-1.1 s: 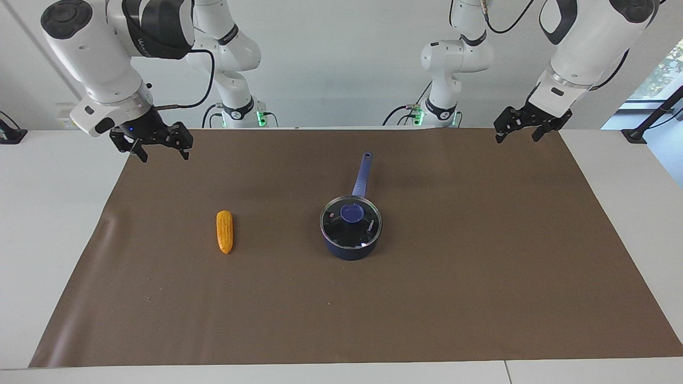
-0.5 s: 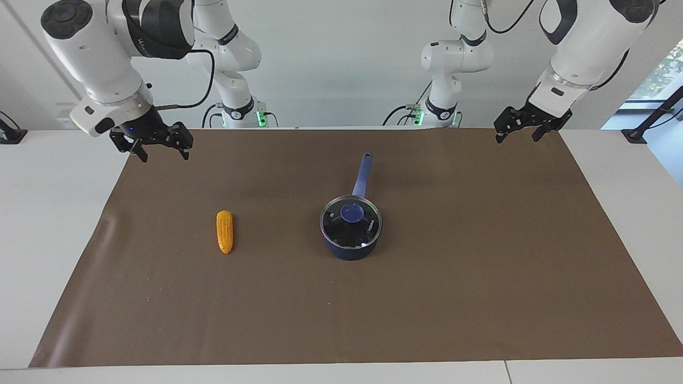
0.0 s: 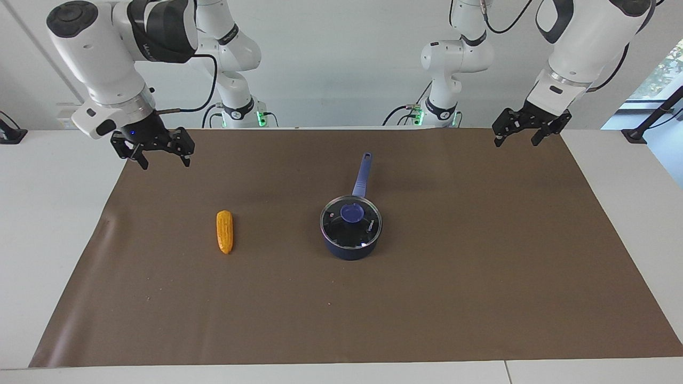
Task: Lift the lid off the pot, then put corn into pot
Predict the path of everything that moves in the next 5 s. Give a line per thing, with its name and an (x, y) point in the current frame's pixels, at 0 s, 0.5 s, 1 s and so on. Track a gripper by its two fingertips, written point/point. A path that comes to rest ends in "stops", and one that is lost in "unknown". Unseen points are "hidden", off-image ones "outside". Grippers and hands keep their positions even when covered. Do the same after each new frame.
yellow corn cob: (224, 231) (224, 231) (224, 231) (224, 231) (227, 232) (244, 226) (246, 230) (246, 230) (247, 230) (251, 229) (316, 213)
glass lid with blue knob: (351, 221) (351, 221) (351, 221) (351, 221) (351, 221) (351, 221) (351, 221) (351, 221) (351, 220) (361, 206) (448, 204)
robot's left gripper: (498, 144)/(532, 143) (422, 175)/(455, 172) (354, 206)/(386, 205) (338, 211)/(370, 211) (336, 215)/(368, 215) (333, 214)/(365, 214) (334, 214)/(365, 215) (339, 215)/(361, 215) (339, 214)/(361, 214) (351, 197)/(374, 197) (441, 196)/(465, 195)
robot's right gripper: (148, 168)/(187, 165) (186, 206)/(220, 201) (204, 224)/(234, 220) (211, 226)/(237, 222) (220, 226)/(233, 224) (240, 217)/(253, 215) (240, 220)/(253, 219) (240, 220)/(254, 219) (240, 220)/(254, 219) (244, 219)/(257, 218) (309, 205)/(324, 204)

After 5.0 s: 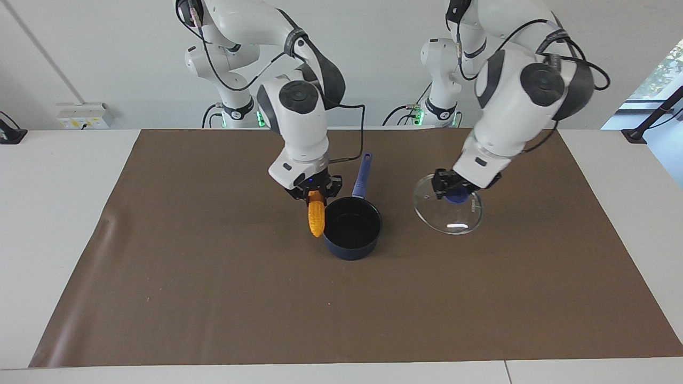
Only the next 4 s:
yellow corn cob: (316, 213) (353, 220) (353, 227) (348, 229) (353, 227) stops
glass lid with blue knob: (448, 204) (530, 218) (520, 223) (514, 224) stops
robot's left gripper: (441, 196)/(465, 195) (526, 212)/(547, 211) (515, 218)/(535, 218) (508, 219)/(528, 219) (506, 220)/(526, 221) (504, 216)/(534, 219) (513, 164)/(548, 164) (508, 144)/(542, 143) (507, 146)/(541, 145)
robot's right gripper: (309, 205)/(324, 204) (347, 212)/(360, 212) (345, 219)/(362, 218) (306, 212)/(339, 213) (218, 177)/(257, 178) (172, 150)/(211, 150) (149, 162)/(188, 161) stops

